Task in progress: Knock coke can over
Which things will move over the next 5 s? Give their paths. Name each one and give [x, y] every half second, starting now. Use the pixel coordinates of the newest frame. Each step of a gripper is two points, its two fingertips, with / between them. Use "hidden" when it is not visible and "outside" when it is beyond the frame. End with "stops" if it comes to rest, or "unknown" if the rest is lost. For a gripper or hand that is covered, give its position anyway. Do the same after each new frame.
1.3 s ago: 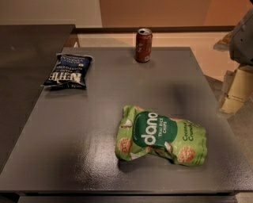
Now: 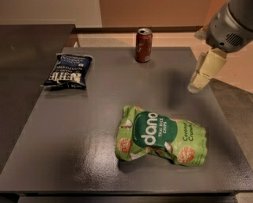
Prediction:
robot gripper: [193, 90]/[196, 35] [180, 79]/[188, 33] [167, 69]/[180, 31] [156, 61]/[171, 31] [148, 58]/[159, 34] [140, 55]/[148, 36] [135, 53]/[143, 37] [135, 51]/[140, 39] [136, 49]/[139, 42] [136, 48]/[139, 41] [140, 53]/[143, 45]

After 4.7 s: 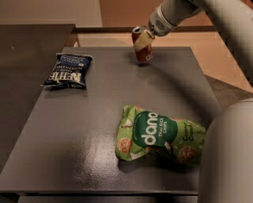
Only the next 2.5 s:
red coke can: [142, 44] [148, 50] [154, 56] [155, 64] [153, 68] [152, 69]
robot gripper: [136, 48]/[139, 41] [143, 55]/[145, 48] [149, 63]/[151, 54] [151, 72]/[152, 63] [149, 76]/[151, 66] [148, 77]/[149, 67]

